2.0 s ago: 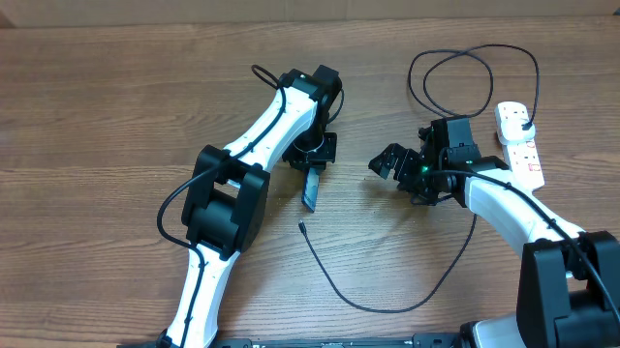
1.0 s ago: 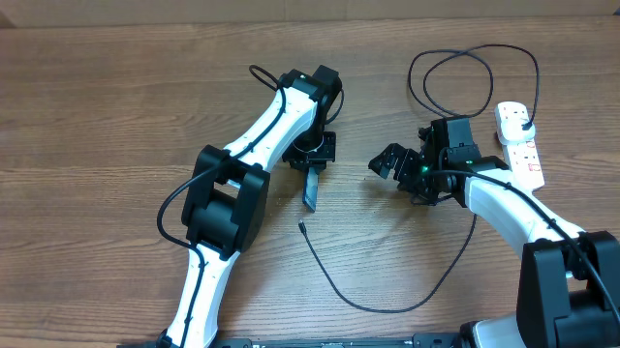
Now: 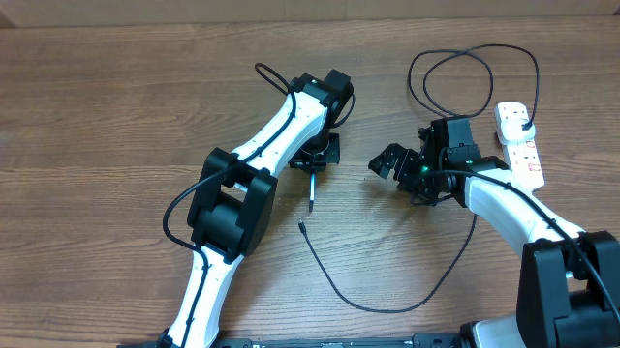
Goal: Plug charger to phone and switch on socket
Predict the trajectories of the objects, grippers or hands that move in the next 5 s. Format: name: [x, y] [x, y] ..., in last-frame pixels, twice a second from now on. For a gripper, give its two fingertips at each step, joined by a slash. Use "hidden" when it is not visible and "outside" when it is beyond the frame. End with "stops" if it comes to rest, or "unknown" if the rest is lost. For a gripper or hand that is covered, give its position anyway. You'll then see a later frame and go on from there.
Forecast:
Galaxy smartphone: [313, 178] [317, 163] [293, 128] [273, 122] stops
robot's left gripper: [311, 170]/[312, 170] [323, 163]/[324, 163] [286, 117]/[286, 117] [280, 118]/[281, 118] stops
robot's right gripper: [373, 166]/[405, 186] [375, 187]/[399, 198] [336, 215]/[364, 211] [332, 251]/[360, 235] [321, 254]/[343, 237] [305, 253]/[320, 241] [307, 257]/[323, 245] [307, 254]/[320, 244] [325, 244]/[329, 242] [340, 214]/[357, 211] [334, 206]/[351, 202]

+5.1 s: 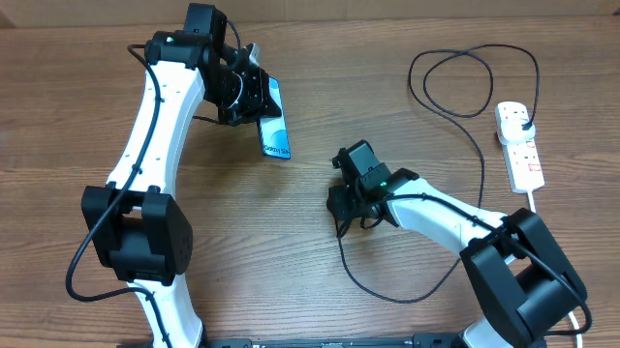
Galaxy smartphone: [273, 118] [273, 119] [273, 119] [273, 118] [273, 118] [274, 118] [277, 116] [284, 114] [290, 112] [290, 112] [295, 107]
robot's left gripper: [278, 114]/[279, 114] [278, 115]/[278, 115] [278, 115]/[278, 114] [278, 114]/[278, 114] [278, 114]/[279, 114] [278, 114]/[279, 113] [283, 113]/[283, 112] [297, 110]/[298, 109] [299, 110]/[300, 109] [299, 110]/[300, 109] [303, 101]/[303, 101]
robot's right gripper: [331, 206]/[347, 203] [332, 204]/[344, 201] [334, 200]/[342, 198] [360, 205]/[360, 205] [358, 206]/[368, 205] [356, 207]/[360, 206] [357, 207]/[357, 207] [356, 207]/[356, 207] [349, 208]/[360, 206] [355, 208]/[355, 208] [359, 216]/[359, 216]

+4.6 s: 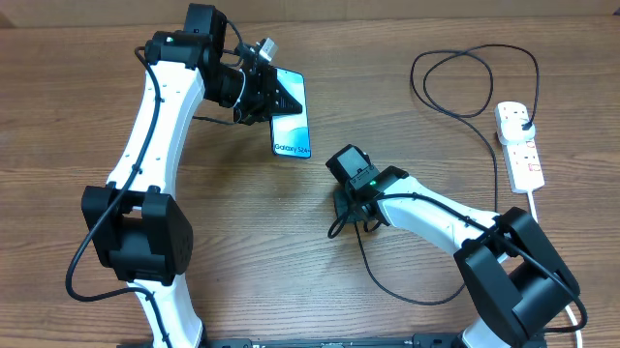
Galaxy smartphone: [290, 112] [296, 105] [302, 99] [302, 87] [302, 76] [304, 73] [312, 76] [314, 73] stops
black charger cable: [458, 156] [454, 155] [449, 155] [444, 147] [439, 140] [439, 135] stops
robot's left gripper: [299, 110]/[300, 109] [305, 99]/[305, 99] [315, 92]/[316, 92] [310, 81]/[310, 81] [315, 65]/[315, 65] [316, 65]/[316, 64] [327, 70]/[327, 70] [324, 62]/[324, 62] [327, 64]/[327, 64] stops
robot's right gripper: [355, 208]/[355, 208] [359, 216]/[359, 216] [326, 210]/[326, 210] [310, 193]/[310, 193] [301, 168]/[301, 168] [317, 149]/[317, 149] [318, 149]/[318, 149] [317, 152]/[317, 152] [317, 150]/[317, 150] [317, 143]/[317, 143] [317, 142]/[317, 142]

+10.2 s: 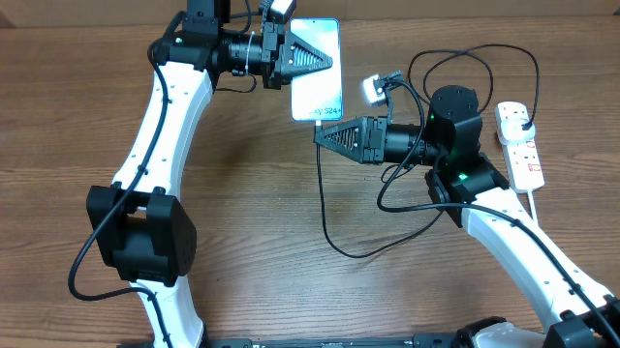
Galaxy smartphone: [316, 70] [318, 70] [316, 80] [314, 90] [309, 93] [307, 94] [307, 94] [307, 94] [307, 95] [310, 90] [313, 85]
black charger cable: [442, 131] [440, 131] [450, 142] [461, 153] [468, 157] stops
robot's left gripper: [331, 64]/[331, 63] [333, 65]/[333, 64] [338, 67]/[338, 67] [328, 84]/[328, 83] [316, 90]/[317, 90] [316, 90]/[316, 90] [316, 90]/[316, 90] [316, 91]/[316, 90] [316, 91]/[317, 91] [319, 90]/[319, 90] [323, 79]/[324, 79]
robot's right gripper: [320, 135]/[320, 135] [320, 132]/[320, 132] [325, 140]/[325, 140] [378, 190]/[378, 190] [400, 207]/[400, 207] [395, 209]/[408, 211] [397, 215]/[405, 216] [399, 216]/[401, 216] [399, 216]/[399, 216] [396, 213]/[396, 213] [386, 214]/[386, 214]

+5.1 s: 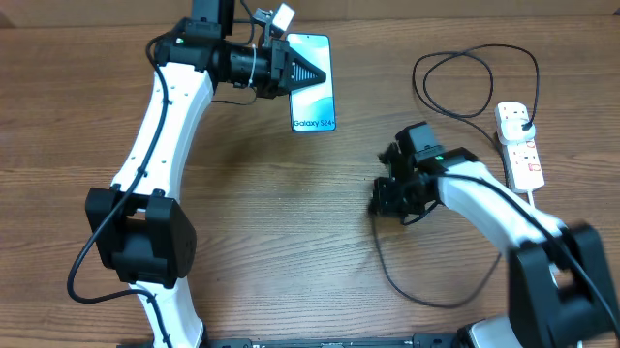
Galaxy smartphone: [311, 83] [298, 70] [306, 71] [326, 74] stops
black charger cable: [464, 157] [451, 146] [446, 140] stops
robot's left gripper: [322, 76]/[322, 76] [312, 62]/[313, 62] [321, 60]/[321, 60] [340, 65]/[340, 65] stops
robot's right gripper: [373, 210]/[373, 210] [334, 190]/[334, 190] [328, 170]/[328, 170] [327, 165]/[327, 165] [327, 163]/[327, 163] [327, 162]/[327, 162] stops

